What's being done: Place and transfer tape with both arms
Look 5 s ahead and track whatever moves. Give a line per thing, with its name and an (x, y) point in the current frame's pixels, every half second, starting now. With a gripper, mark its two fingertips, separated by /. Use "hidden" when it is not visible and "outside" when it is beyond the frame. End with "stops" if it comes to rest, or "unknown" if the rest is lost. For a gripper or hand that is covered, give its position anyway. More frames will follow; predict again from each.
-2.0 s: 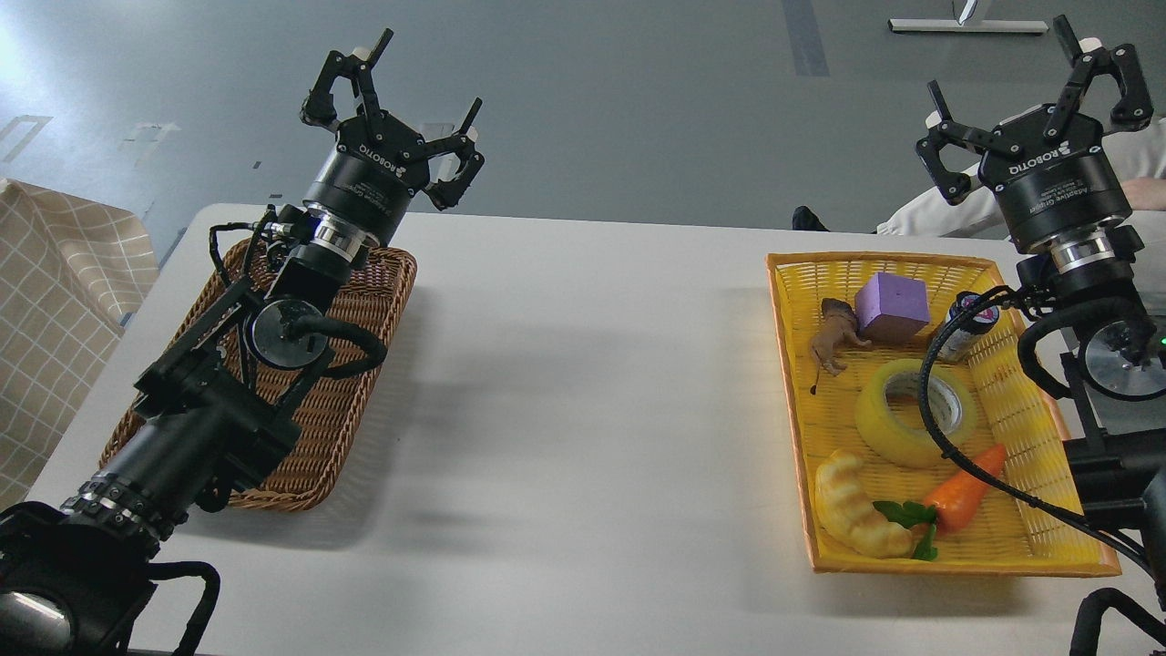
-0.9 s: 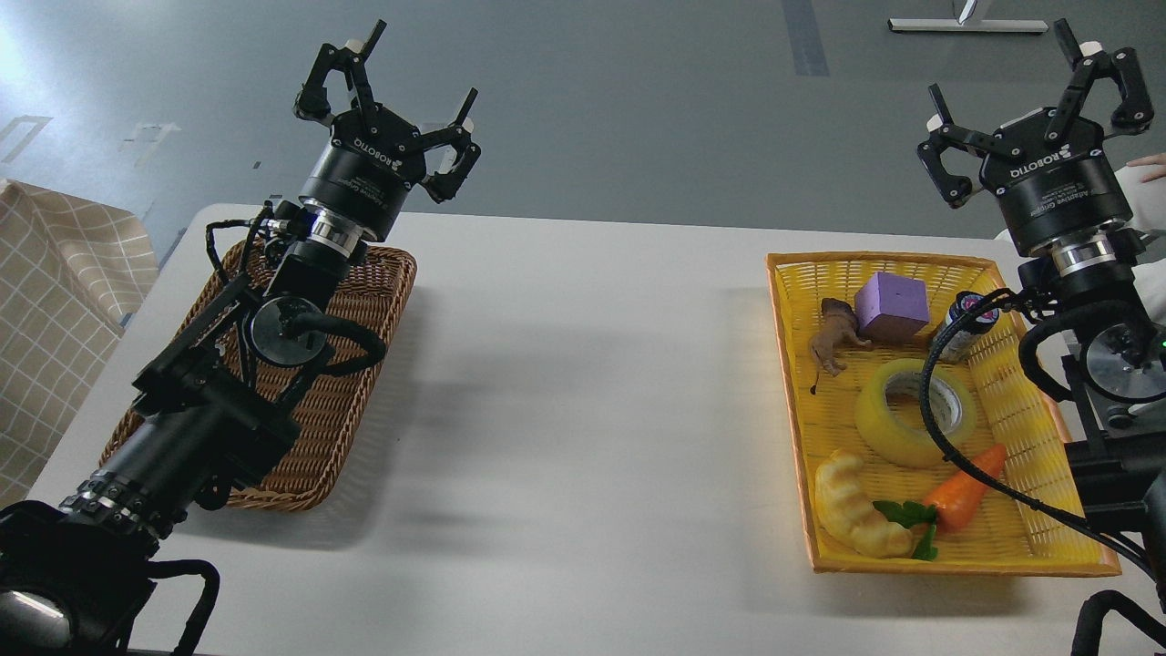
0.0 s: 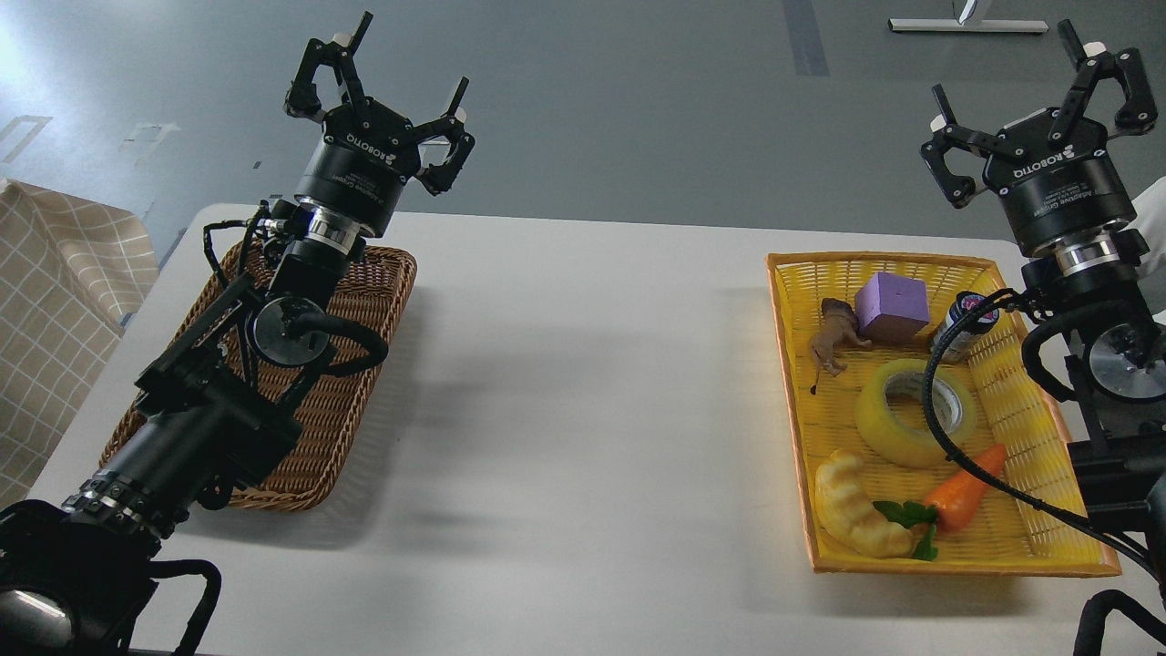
robot's right gripper: (1066, 26)/(948, 83) (1070, 23)/(951, 80) (1072, 22)/(953, 81) outside/(977, 91) (964, 119)/(983, 186) (934, 201)/(1002, 217) (933, 335)/(1007, 324) (947, 395)/(1020, 381) (924, 400)/(985, 389) (919, 401)/(962, 394) (935, 392)/(935, 392)

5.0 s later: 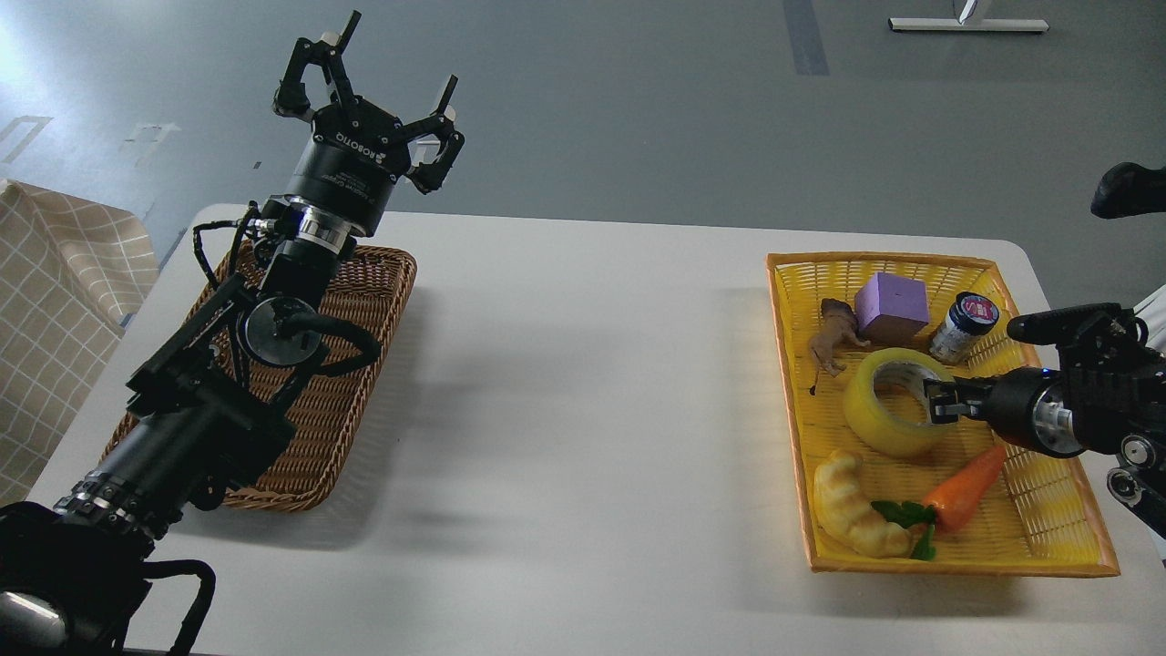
yellow tape roll: (902, 403) (900, 319) (842, 252) (717, 289) (637, 344) (593, 370) (589, 390) stops
robot's right gripper: (935, 391)/(935, 391) (938, 302)/(938, 302) (886, 236)/(886, 236) (754, 262)/(754, 262) (669, 321)/(669, 321) (624, 349)/(624, 349) (614, 371)/(619, 368) (584, 373)/(641, 347) (608, 320)/(669, 298) (722, 178)/(774, 194) outside/(887, 29)

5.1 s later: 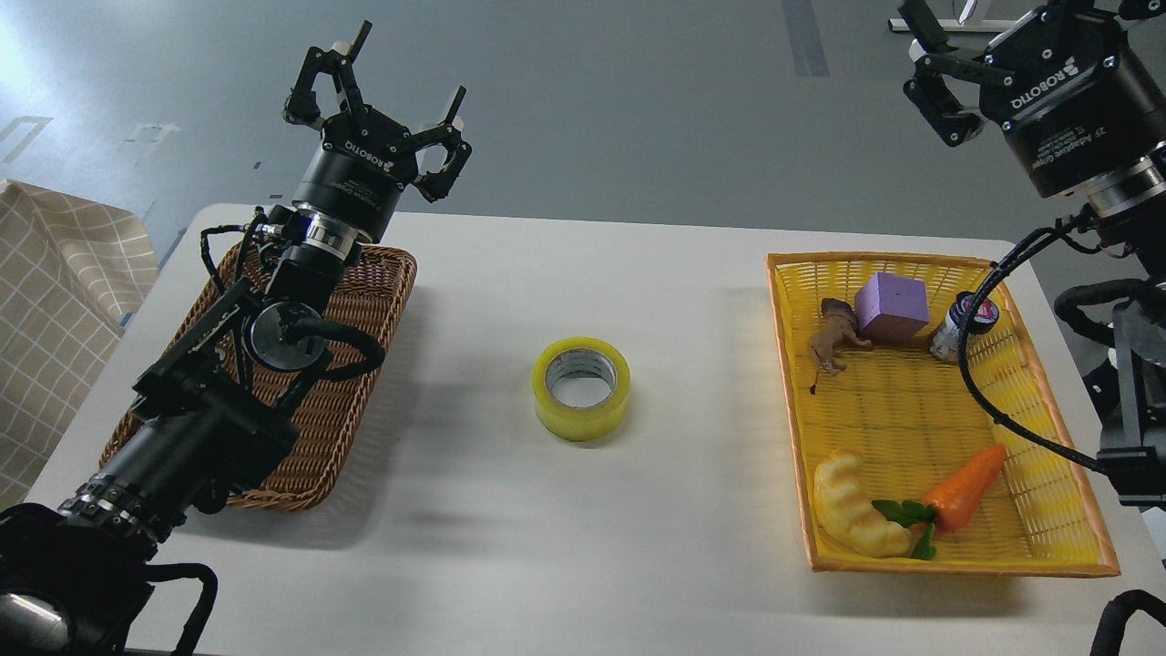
robot's left gripper: (364, 28)/(451, 85) (367, 17)/(454, 76) outside/(460, 56) outside/(502, 61) (570, 54)/(555, 108) (580, 113)/(530, 140) (596, 126)/(548, 142) (592, 253)/(538, 223) (564, 320)/(509, 283) (561, 347)/(506, 314) (585, 363)/(532, 332)
robot's right gripper: outside outside outside/(985, 13) (1096, 11)/(960, 51) (1092, 26)/(959, 65) (1086, 53)/(957, 89) (1083, 56)/(955, 92) (1080, 65)/(953, 100) (1074, 80)/(950, 114) (1069, 96)/(947, 129) (1067, 101)/(947, 133)

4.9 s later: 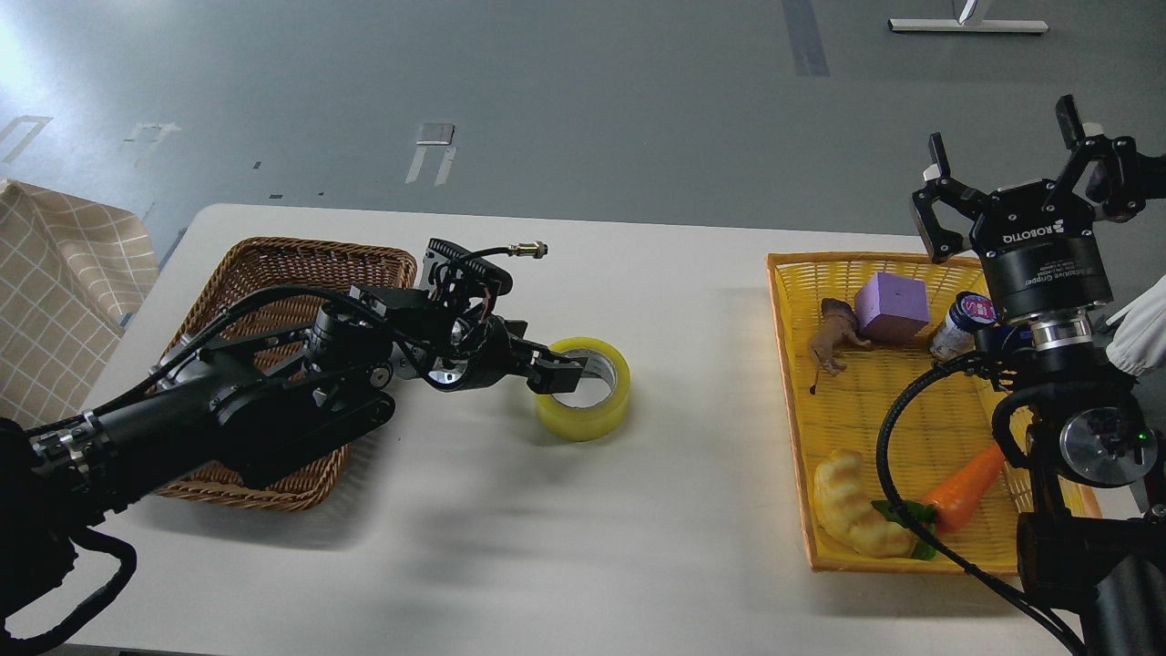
yellow tape roll: (581, 388) (582, 388) (584, 387) (570, 325) (470, 231) (349, 248) (310, 313) (281, 348) (277, 360) (283, 366) (284, 368)
robot's left gripper: (586, 358)/(530, 326) (581, 370)/(534, 344) (559, 365)/(559, 365) (582, 294)/(582, 294) (452, 184)/(452, 184) (323, 224)/(323, 224) (284, 285)/(284, 285) (253, 321)/(253, 321) (265, 341)/(236, 329) (274, 335)/(227, 315) (290, 71)/(234, 85)
robot's right gripper: (1067, 101)/(947, 133) (1067, 101)/(946, 134) (1066, 108)/(946, 140) (1065, 115)/(945, 146) (1064, 120)/(945, 151) stops

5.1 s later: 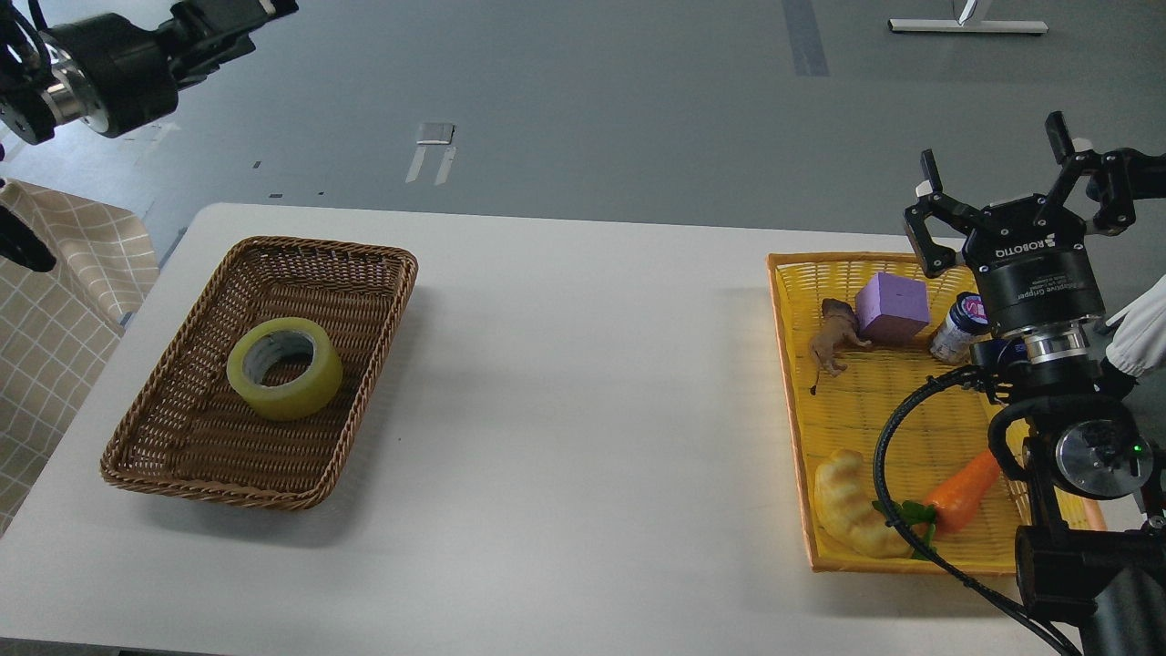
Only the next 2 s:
robot's left gripper: outside/(249, 28) outside outside/(538, 14) outside/(540, 59) outside/(527, 62)
robot's right gripper: (1057, 116)/(938, 150) (1039, 20)/(914, 73) outside/(929, 30) outside/(899, 64) (990, 28)/(884, 94)

